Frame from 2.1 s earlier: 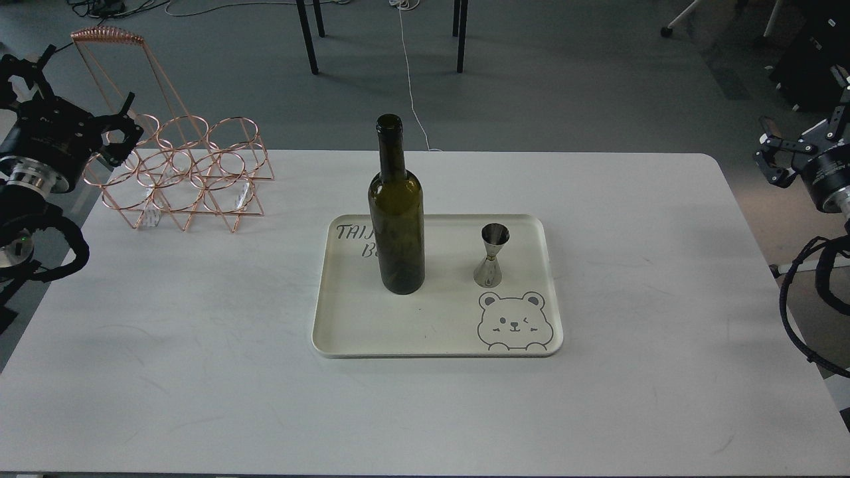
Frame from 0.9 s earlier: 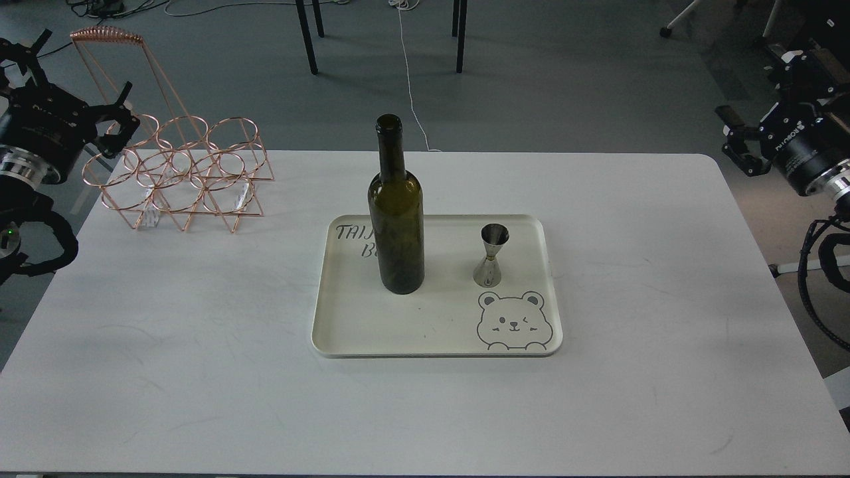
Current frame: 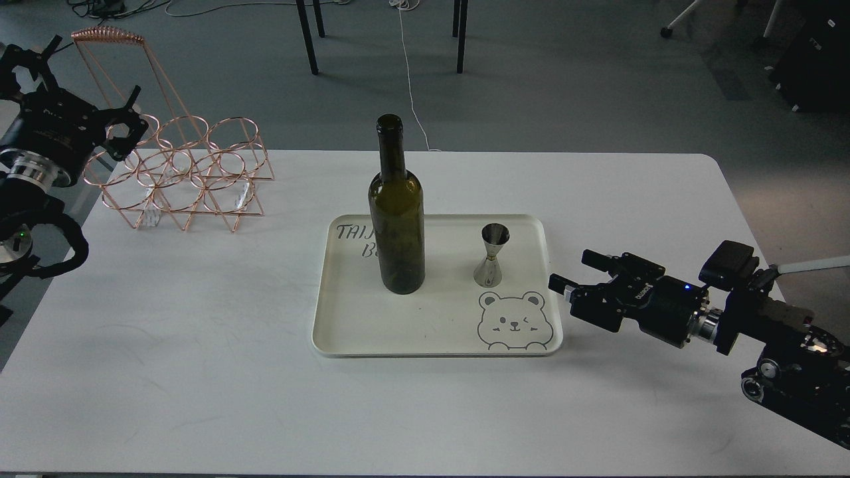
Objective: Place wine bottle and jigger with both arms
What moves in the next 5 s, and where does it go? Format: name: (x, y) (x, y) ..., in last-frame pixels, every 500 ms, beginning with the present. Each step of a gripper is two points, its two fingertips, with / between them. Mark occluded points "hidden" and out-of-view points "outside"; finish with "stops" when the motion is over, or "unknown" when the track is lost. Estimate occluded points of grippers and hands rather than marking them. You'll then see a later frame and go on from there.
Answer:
steel jigger: (491, 255) (491, 255) (491, 255) (523, 236) (589, 207) (669, 247) (659, 255) stops
robot's left gripper: (57, 42)/(131, 84) (55, 41)/(129, 83) (52, 41)/(127, 83) (50, 40)/(124, 82) (41, 35)/(117, 78) (48, 32)/(124, 76) (37, 27)/(115, 72) (36, 18)/(114, 65) (59, 6)/(120, 75) (231, 80)/(215, 116) (376, 167)/(336, 138)
robot's right gripper: (549, 284)/(579, 261) (491, 281)/(515, 256) (473, 260)/(486, 247) (481, 253)/(482, 253) (573, 201)/(574, 200) (661, 245)/(664, 244) (642, 252)/(665, 244) (675, 294)/(715, 280) (732, 127)/(767, 131) outside/(797, 20) outside/(802, 35)

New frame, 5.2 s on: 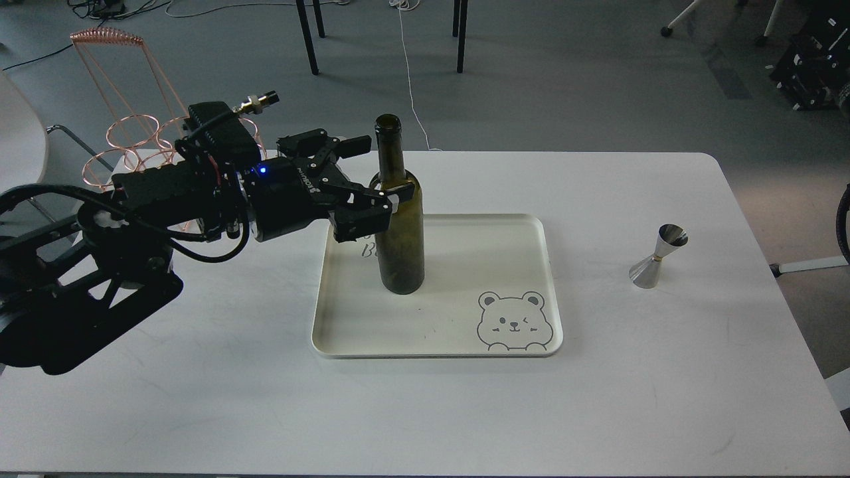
dark green wine bottle: (397, 216) (402, 218) (349, 165) (258, 105) (195, 83) (189, 87) (198, 109) (207, 135) (210, 146) stops
robot's left gripper: (411, 186)/(371, 144) (434, 162)/(421, 151) (402, 107)/(395, 102) outside outside outside outside (190, 42)/(171, 39) (198, 45)/(150, 45) outside outside
robot's right gripper: outside/(800, 31) outside/(797, 32) outside/(792, 32) outside/(791, 33) outside/(786, 33) outside/(785, 33) outside/(781, 34) outside/(774, 35) outside/(774, 31) outside/(807, 34) outside/(842, 71)

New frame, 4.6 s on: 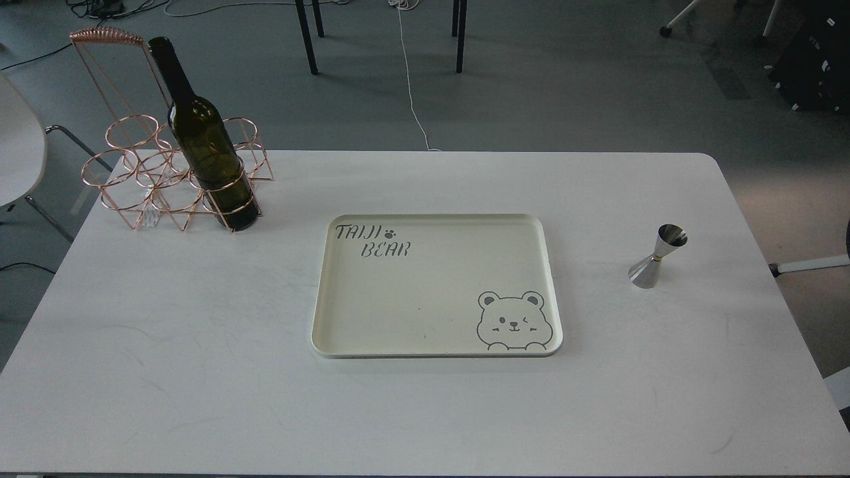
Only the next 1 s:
robot's left gripper: outside outside outside/(50, 127)
robot's right gripper: outside/(830, 38) outside/(846, 82) outside/(806, 155)

